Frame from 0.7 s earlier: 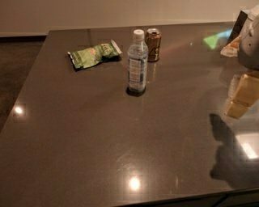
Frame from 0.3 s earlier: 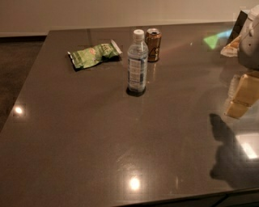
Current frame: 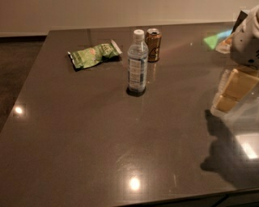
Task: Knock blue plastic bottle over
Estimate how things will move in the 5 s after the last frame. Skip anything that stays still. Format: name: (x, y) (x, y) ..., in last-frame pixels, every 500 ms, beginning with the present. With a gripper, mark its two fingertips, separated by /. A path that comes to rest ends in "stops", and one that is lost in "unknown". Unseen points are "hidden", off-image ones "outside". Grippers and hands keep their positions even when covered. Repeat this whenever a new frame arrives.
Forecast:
clear plastic bottle with blue label: (137, 63) (137, 63) (137, 63) (137, 63) (137, 63) (137, 63) (138, 63) (139, 58) (140, 57) (142, 61) (143, 71)
robot gripper: (214, 113)/(217, 49) (187, 98)/(199, 46) (164, 87)/(182, 43) (145, 77)/(166, 41) (134, 72)/(156, 40) (128, 69)/(148, 41) (129, 64)/(136, 51) (131, 61)/(137, 47) (132, 61)/(137, 48) (134, 67)/(138, 53) (135, 77)/(139, 62)

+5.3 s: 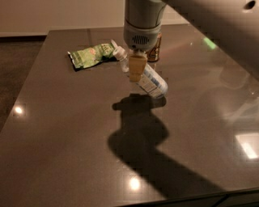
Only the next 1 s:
clear plastic bottle with blue label: (142, 74) (141, 77) (140, 80)
robot gripper: (135, 81)/(138, 66) (135, 90)/(137, 67) (136, 108)/(136, 61)

